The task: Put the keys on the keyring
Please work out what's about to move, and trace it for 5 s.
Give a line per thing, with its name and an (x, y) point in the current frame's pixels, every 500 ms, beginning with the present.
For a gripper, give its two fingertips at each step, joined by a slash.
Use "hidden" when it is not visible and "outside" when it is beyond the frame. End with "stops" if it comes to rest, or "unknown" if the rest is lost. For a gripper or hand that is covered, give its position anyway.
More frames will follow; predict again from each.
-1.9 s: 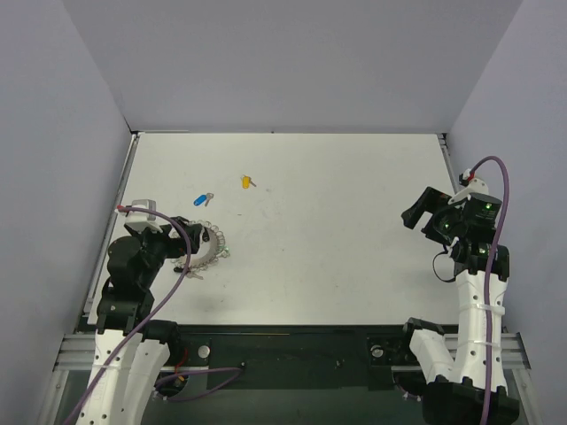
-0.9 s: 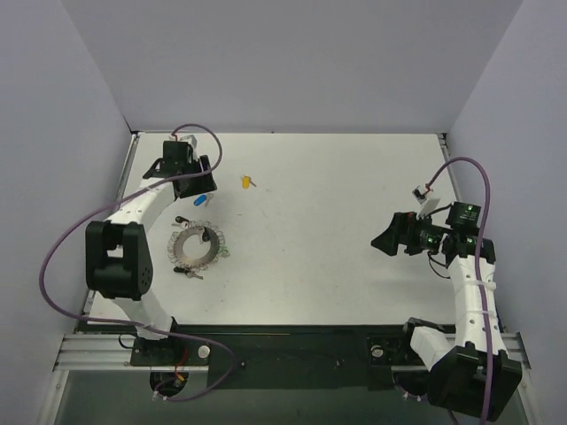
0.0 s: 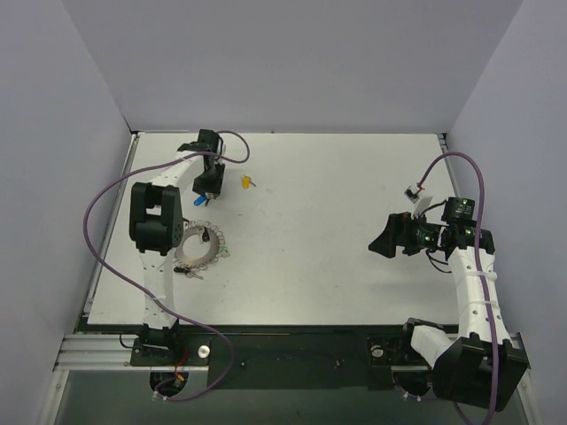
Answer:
key with blue tag: (203, 199) (203, 199) (203, 200) (204, 200) (204, 200) (203, 199) (211, 195) (275, 210) (314, 237) (338, 258) (355, 274)
robot's left gripper: (204, 197)/(214, 199) (203, 197)/(212, 199) (206, 197)/(209, 197) (208, 196)/(208, 196) (207, 196)/(209, 196) (207, 197)/(209, 197) (211, 193)/(211, 193) (272, 202)/(272, 202) (356, 257)/(356, 257) (356, 272)/(356, 272) (346, 270)/(346, 270)

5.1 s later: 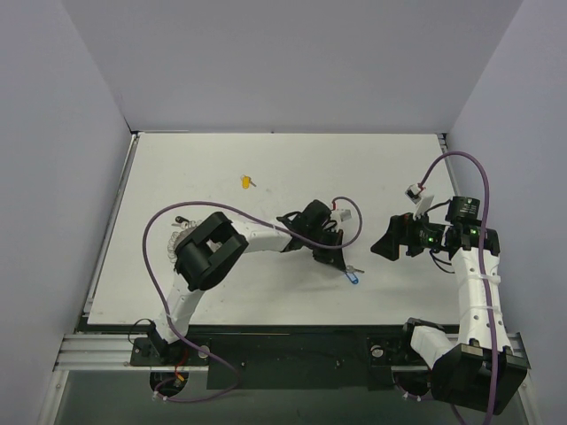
robot's left gripper: (344, 269)/(344, 269) (311, 224)/(326, 231) (235, 217)/(255, 226) (234, 217)/(253, 228) (233, 217)/(252, 228) (232, 217)/(251, 228) (232, 217)/(251, 228) (235, 218)/(252, 229) (294, 254)/(299, 269) (337, 278)/(339, 286) (346, 280)/(347, 284)
robot's right gripper: (372, 248)/(393, 240) (368, 272)/(381, 251) (363, 266)/(356, 255) (352, 262)/(347, 253) (347, 267)/(343, 260) (348, 269)/(344, 264) (347, 269)/(345, 267) (348, 268)/(347, 266) (356, 275)/(355, 273) (352, 282)/(350, 279) (352, 280)/(350, 278)

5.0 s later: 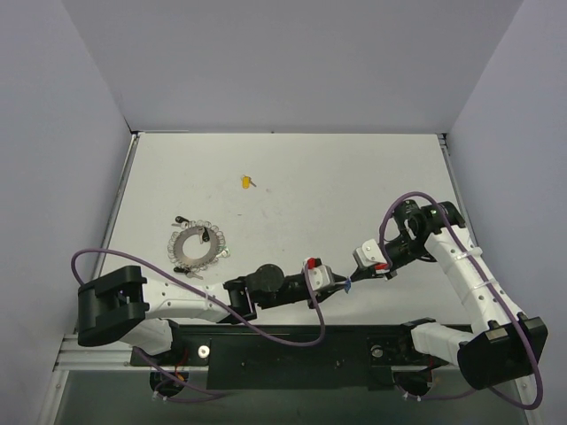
key with blue tag: (348, 284) (347, 282) (347, 284) (347, 284) (347, 284) (347, 284) (348, 284) (349, 286) (350, 286) (353, 282) (367, 279)
robot's left gripper: (346, 280)/(347, 284) (347, 277)/(348, 281) (348, 280)/(348, 280) (348, 276)/(348, 276) (346, 276)/(346, 276) (347, 277)/(347, 277) (349, 280)/(349, 280) (350, 282)/(350, 282) (350, 282)/(350, 282) (329, 268)/(335, 279) (270, 228)/(285, 248)
robot's right gripper: (352, 281)/(350, 278) (351, 279)/(350, 277) (351, 280)/(350, 277) (353, 283)/(350, 276) (353, 284)/(350, 277) (353, 286)/(350, 279) (354, 284)/(352, 276) (354, 283)/(351, 276) (353, 280)/(352, 278) (355, 277)/(355, 274) (371, 272)/(371, 270)

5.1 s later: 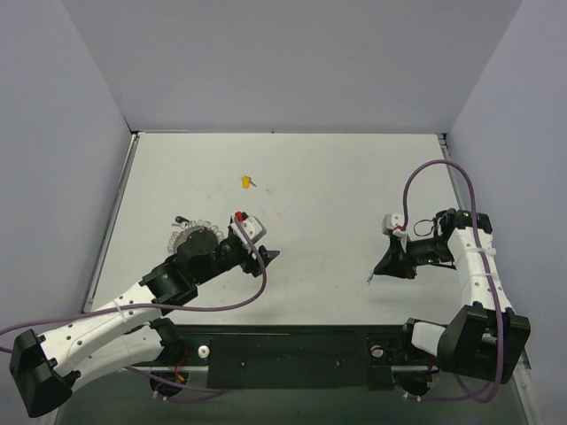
key with blue tag: (370, 278) (392, 273) (381, 260) (372, 250) stops
robot's left gripper: (265, 232)/(279, 251) (261, 241)/(274, 261) (260, 242)/(273, 263) (261, 243)/(273, 263) (261, 243)/(274, 264) (262, 243)/(274, 264) (262, 243)/(274, 264) (261, 243)/(274, 264) (214, 222)/(235, 224) (207, 221)/(220, 219) (212, 225)/(220, 226)
robot's right gripper: (374, 272)/(374, 270) (395, 270)/(396, 269) (383, 252)/(384, 250) (374, 241)/(376, 240) (371, 238)/(373, 237) (371, 240)/(374, 239) (371, 235)/(377, 233) (374, 231)/(380, 228) (370, 222)/(391, 212) (361, 237)/(378, 226) (361, 241)/(376, 229)

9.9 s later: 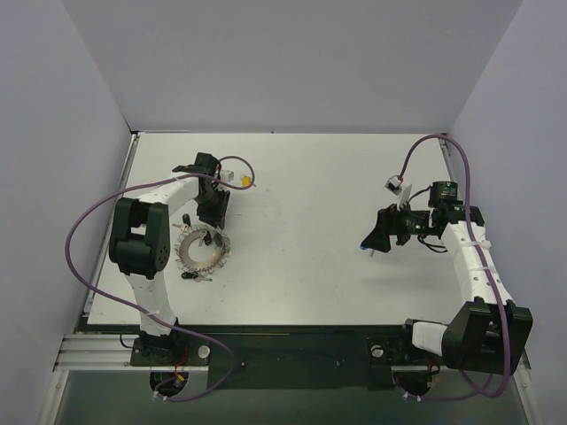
large metal keyring disc with clips: (202, 250) (202, 250) (201, 250) (200, 251) (201, 252) (205, 250) (232, 240) (265, 240) (281, 247) (296, 255) (297, 260)
robot's left gripper: (217, 227)/(223, 228) (213, 227)/(220, 228) (212, 226)/(219, 227) (213, 230)/(219, 231) (216, 231)/(218, 232) (219, 229)/(219, 229) (231, 217)/(231, 217) (270, 218)/(270, 218) (291, 228)/(291, 228) (294, 235)/(294, 235) (297, 239)/(297, 239)
robot's right gripper: (363, 243)/(377, 232) (363, 243)/(377, 232) (363, 244)/(377, 232) (363, 244)/(377, 233) (363, 244)/(377, 233) (363, 245)/(377, 233) (356, 250)/(367, 233) (316, 240)/(316, 215) (307, 243)/(305, 224) (308, 243)/(306, 231) (304, 241)/(302, 232)

